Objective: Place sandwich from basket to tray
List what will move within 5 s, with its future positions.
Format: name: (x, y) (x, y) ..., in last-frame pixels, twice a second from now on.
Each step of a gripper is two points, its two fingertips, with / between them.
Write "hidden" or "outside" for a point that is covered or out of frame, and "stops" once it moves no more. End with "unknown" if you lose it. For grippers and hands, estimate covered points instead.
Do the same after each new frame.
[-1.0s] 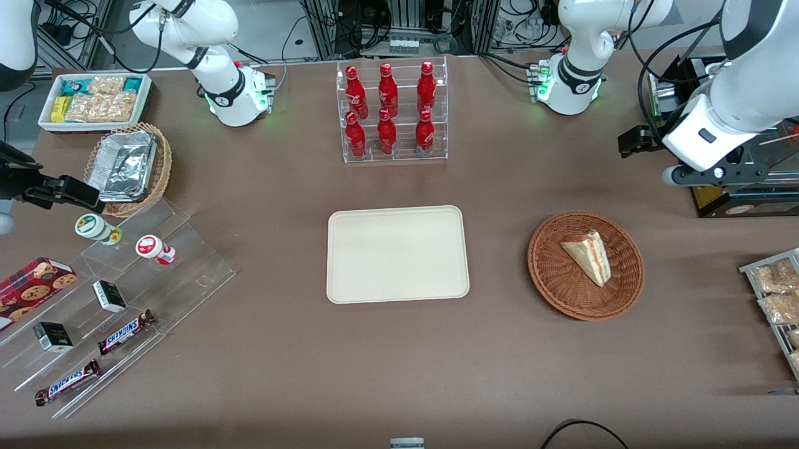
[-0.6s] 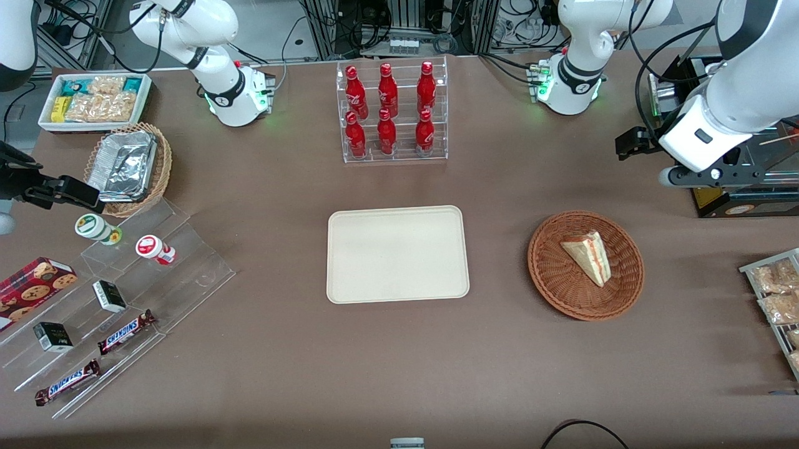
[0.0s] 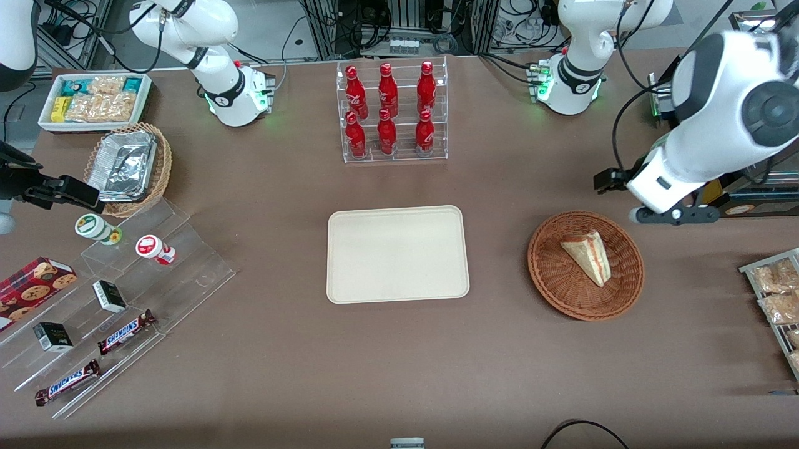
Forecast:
triangular sandwich: (589, 256) (589, 256) (589, 256) (589, 256) (589, 256) (589, 256) (589, 256) (592, 257) (579, 259) (547, 259) (480, 256)
gripper: (602, 189)/(646, 188) (586, 213)/(627, 213) (585, 232)/(621, 224) (584, 248)/(612, 229) (584, 250)/(611, 230) (581, 253)/(606, 233) (578, 256)/(599, 236) (584, 251)/(592, 243) (589, 248)/(594, 244) (544, 244)/(550, 243) (466, 246)/(472, 246)

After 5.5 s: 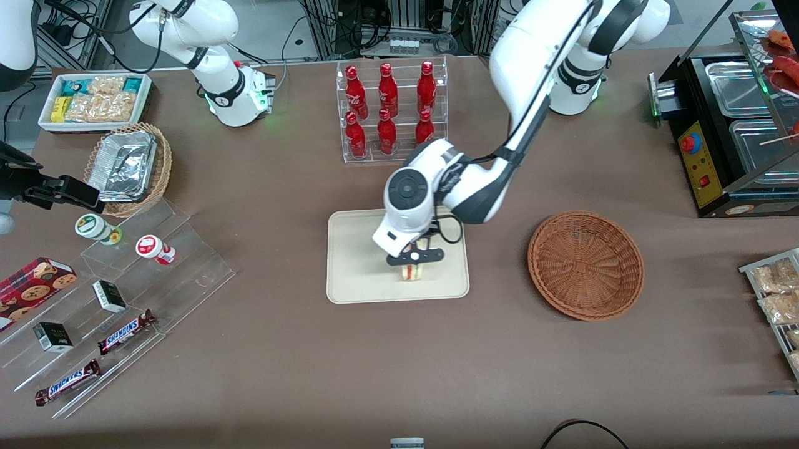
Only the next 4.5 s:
gripper: (410, 239)/(415, 238) (393, 237)/(399, 236) (395, 238)/(400, 236) (382, 241)/(407, 235) (370, 239)/(405, 231) (393, 233)/(431, 226) (462, 242)/(504, 240) (534, 229)/(578, 233) (601, 198)/(648, 204) (639, 170)/(688, 174)

